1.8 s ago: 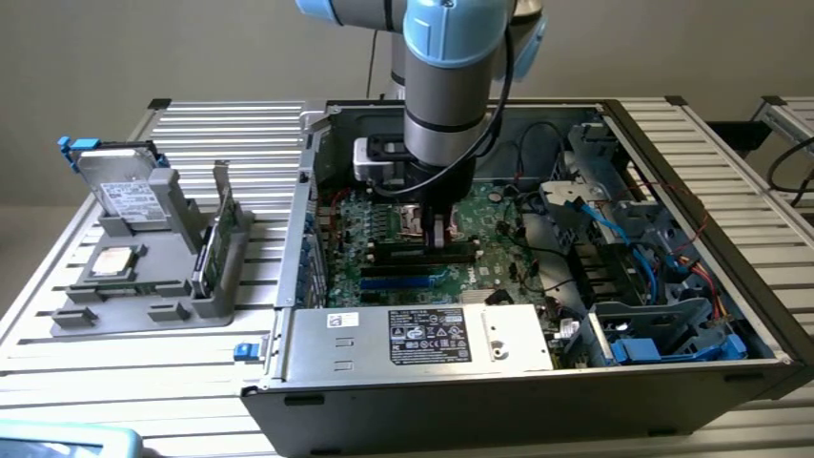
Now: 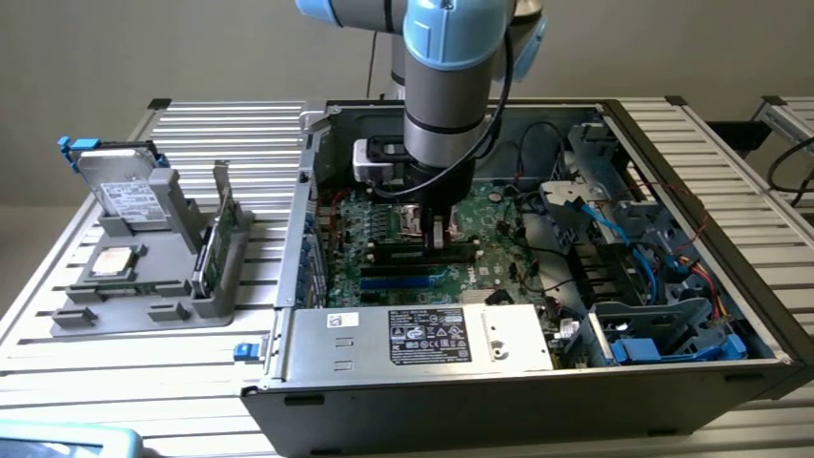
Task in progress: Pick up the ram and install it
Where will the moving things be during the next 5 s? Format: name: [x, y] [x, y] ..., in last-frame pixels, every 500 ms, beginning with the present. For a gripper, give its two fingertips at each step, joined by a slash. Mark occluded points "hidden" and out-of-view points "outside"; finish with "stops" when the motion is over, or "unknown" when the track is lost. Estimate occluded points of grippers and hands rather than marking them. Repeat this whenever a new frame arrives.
gripper: [429, 248]/[429, 251] [429, 239]/[430, 254] [429, 221]/[433, 250] [430, 205]/[435, 243] [431, 192]/[436, 234] [431, 189]/[437, 231] [431, 189]/[437, 231] [431, 189]/[437, 231] [431, 193]/[436, 230] [432, 201]/[435, 225] [432, 214]/[433, 222]

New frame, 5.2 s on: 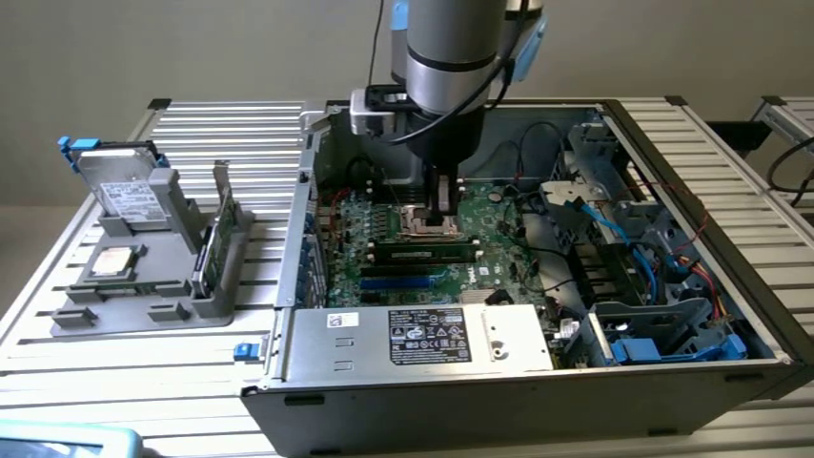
gripper: [432, 217]/[433, 222] [437, 222]/[437, 223] [445, 225]/[445, 226] [449, 230]/[449, 230] [448, 235]/[449, 236] stops

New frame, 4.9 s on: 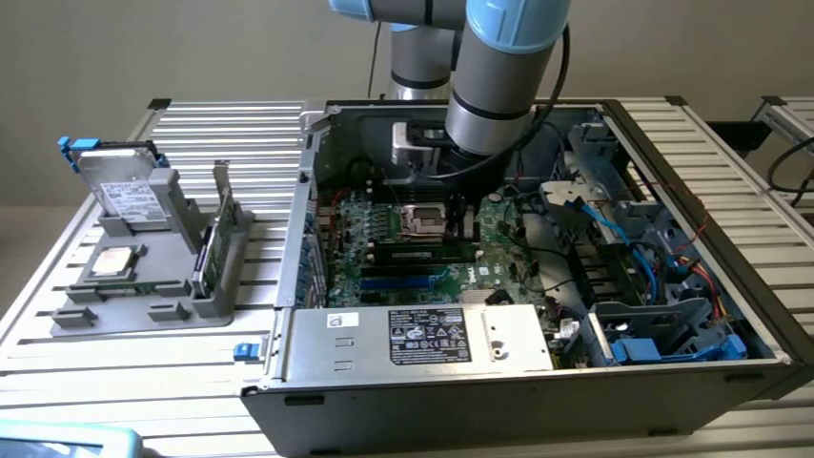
gripper: [449, 241]/[449, 241] [449, 241]/[449, 242] [450, 241]/[450, 241] [451, 243]/[451, 244] [449, 244]/[449, 244] [446, 237]/[446, 237] [440, 231]/[441, 232] [431, 231]/[431, 232] [419, 233]/[419, 234] [413, 238]/[413, 238] [408, 242]/[408, 243]

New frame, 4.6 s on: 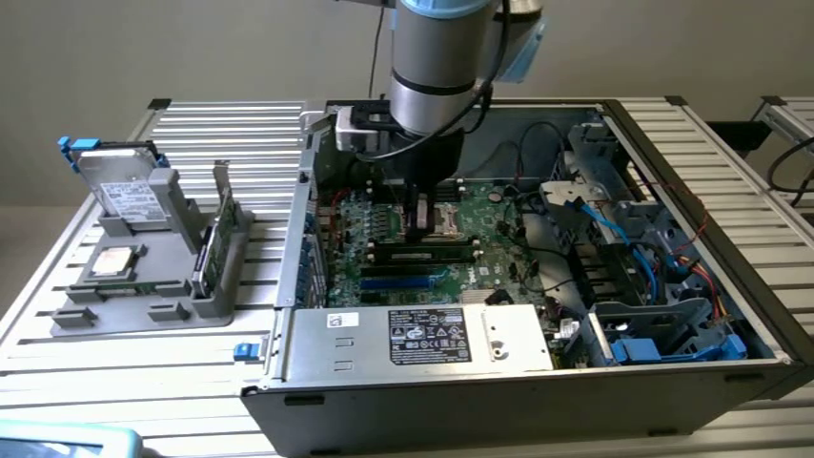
gripper: [412, 239]/[412, 239] [408, 243]/[408, 243] [408, 243]/[408, 243] [404, 243]/[404, 244] [403, 242]/[403, 242] [403, 245]/[403, 245] [403, 247]/[403, 247] [403, 240]/[403, 240] [406, 235]/[406, 235] [411, 226]/[411, 227] [417, 217]/[417, 217]

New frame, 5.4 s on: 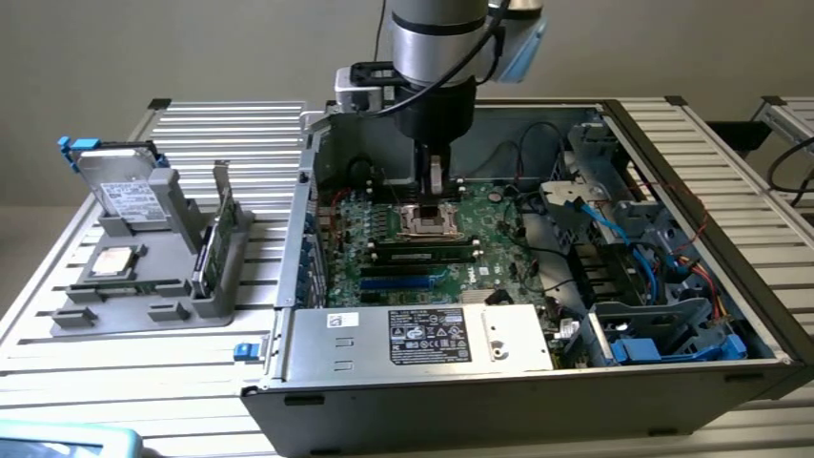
gripper: [426, 212]/[426, 212] [442, 205]/[442, 205] stops

